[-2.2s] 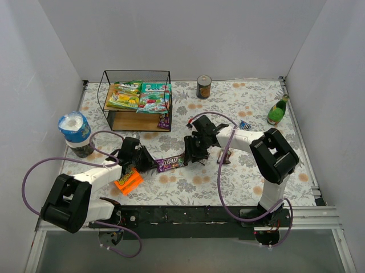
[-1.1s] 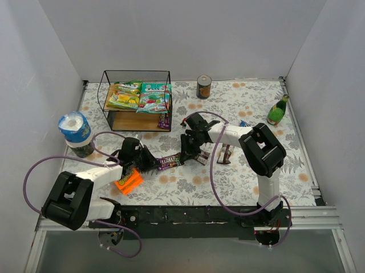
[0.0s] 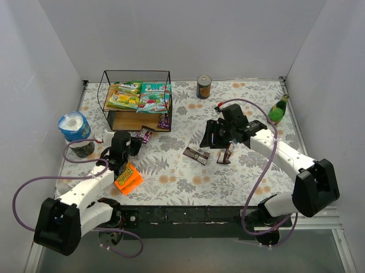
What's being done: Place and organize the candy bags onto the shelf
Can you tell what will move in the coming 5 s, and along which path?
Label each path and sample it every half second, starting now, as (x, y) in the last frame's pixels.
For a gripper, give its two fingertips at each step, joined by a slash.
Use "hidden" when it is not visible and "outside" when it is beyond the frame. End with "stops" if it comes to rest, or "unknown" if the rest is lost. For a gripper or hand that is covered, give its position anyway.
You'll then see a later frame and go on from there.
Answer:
purple M&M's bag: (144, 136) (142, 136) (142, 128) (148, 126) (152, 122) (154, 120) stops
robot's left gripper: (141, 139)/(142, 138) (141, 137)/(142, 137) (140, 128)/(140, 127) (147, 129)/(147, 128) (151, 129)/(151, 128) (151, 127)/(152, 126) (152, 126)/(154, 121) (152, 129)/(154, 124) (153, 128)/(154, 127) (153, 128)/(154, 125) (149, 129)/(151, 124)
robot's right gripper: (201, 145)/(210, 147) (207, 152)/(216, 153) (208, 153)/(217, 154) (209, 153)/(218, 154) (212, 153)/(221, 155) (212, 153)/(221, 155) (212, 153)/(221, 155) (213, 157)/(221, 158) stops

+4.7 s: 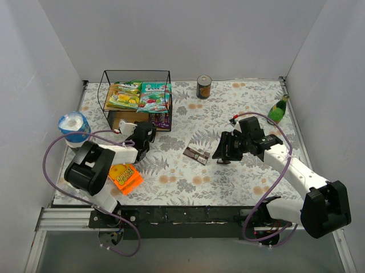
brown candy bag: (196, 155) (196, 155) (196, 155) (193, 160) (191, 163) (192, 164) (192, 164) (192, 164) (191, 164) (188, 164) (164, 147)
robot's left gripper: (150, 128)/(152, 124) (152, 136)/(156, 128) (160, 151)/(173, 140) (167, 157)/(179, 152) (172, 168)/(181, 165) (177, 173)/(184, 169) (178, 169)/(183, 165) (179, 168)/(185, 164) (180, 167)/(184, 165) (179, 167)/(180, 167) (159, 152)/(160, 151)
robot's right gripper: (213, 157)/(222, 158) (211, 157)/(219, 159) (202, 139)/(208, 141) (186, 151)/(191, 151) (182, 150)/(187, 149) (195, 150)/(205, 149) (202, 160)/(211, 159) (199, 160)/(205, 159) (199, 161)/(202, 161) (197, 161)/(203, 161) (199, 146)/(210, 146)

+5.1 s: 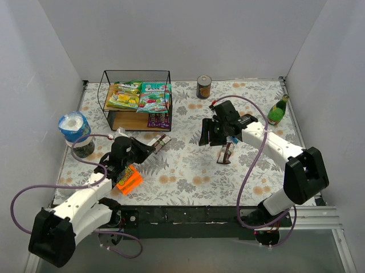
brown candy bag: (159, 143) (141, 135) (135, 124) (138, 119) (140, 119) stops
brown candy bag: (226, 153) (226, 153) (226, 153) (226, 153) (226, 153) (226, 153) (226, 153) (226, 153) (226, 153) (225, 154) (216, 155)
robot's left gripper: (154, 149)/(154, 148) (139, 141)/(139, 140) (133, 128)/(134, 127) (137, 124)/(137, 123) (140, 126)/(141, 125) (141, 127)/(141, 126) (141, 127)/(143, 123) (139, 133)/(143, 119) (143, 142)/(149, 125) (146, 156)/(155, 139) (155, 162)/(165, 146)
robot's right gripper: (199, 144)/(210, 145) (202, 146)/(212, 147) (209, 147)/(219, 148) (211, 147)/(221, 148) (213, 147)/(222, 149) (214, 147)/(223, 149) (215, 148)/(224, 150) (215, 147)/(226, 150) (226, 149)/(237, 152) (227, 159)/(234, 161) (224, 159)/(225, 160)

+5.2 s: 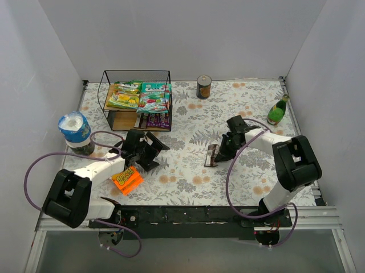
brown candy bag: (212, 155) (200, 155) (193, 155) (190, 154) (192, 153) (192, 153) (193, 153) (192, 153) (188, 152) (167, 141) (143, 142)
robot's left gripper: (158, 164)/(169, 148) (163, 166)/(174, 151) (168, 169)/(177, 158) (170, 168)/(180, 155) (177, 156)/(185, 147) (182, 156)/(186, 152) (183, 156)/(185, 155) (181, 157)/(185, 153) (181, 156)/(182, 155) (158, 147)/(159, 146) (137, 148)/(137, 147)
robot's right gripper: (215, 160)/(216, 161) (204, 157)/(205, 157) (200, 162)/(200, 162) (189, 161)/(189, 161) (199, 144)/(199, 144) (204, 149)/(204, 149) (204, 150)/(204, 150) (204, 150)/(204, 150) (204, 149)/(205, 149) (206, 140)/(214, 141) (205, 144)/(215, 146)

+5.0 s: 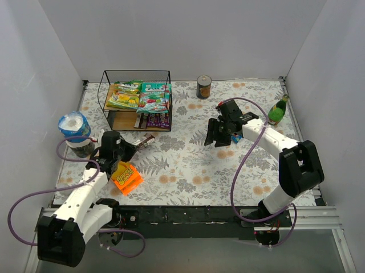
brown candy bag: (143, 142) (134, 131) (127, 121) (128, 118) (130, 118) stops
robot's left gripper: (137, 148)/(137, 147) (124, 134)/(124, 132) (123, 128)/(123, 126) (125, 122)/(125, 121) (127, 123)/(128, 122) (130, 125)/(130, 124) (130, 127)/(131, 117) (129, 130)/(132, 118) (127, 130)/(130, 117) (130, 136)/(138, 118) (137, 139)/(147, 124)
robot's right gripper: (205, 144)/(215, 146) (208, 145)/(218, 147) (212, 149)/(221, 151) (214, 150)/(223, 152) (216, 151)/(225, 153) (218, 152)/(226, 155) (218, 153)/(227, 155) (219, 152)/(228, 155) (233, 141)/(243, 146) (236, 129)/(245, 135) (242, 128)/(244, 128)

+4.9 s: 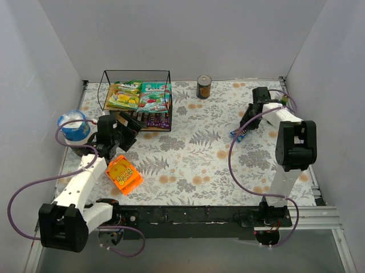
blue M&M's bag: (241, 132) (232, 136) (201, 157) (201, 157) (202, 157) (201, 156) (201, 157) (189, 153) (168, 144) (145, 138) (131, 135)
robot's left gripper: (136, 139)/(146, 124) (147, 141)/(157, 128) (158, 154)/(170, 141) (176, 165)/(186, 157) (188, 166)/(195, 161) (188, 165)/(193, 160) (188, 162)/(192, 159) (190, 160)/(191, 159) (170, 152)/(171, 152) (137, 145)/(138, 144) (121, 138)/(121, 137)
robot's right gripper: (242, 127)/(245, 129) (234, 133)/(234, 133) (199, 138)/(207, 141) (205, 142)/(211, 142) (206, 151)/(210, 151) (206, 153)/(210, 153) (205, 156)/(210, 157) (206, 157)/(211, 158) (209, 143)/(221, 146) (211, 143)/(223, 147) (211, 150)/(224, 154)

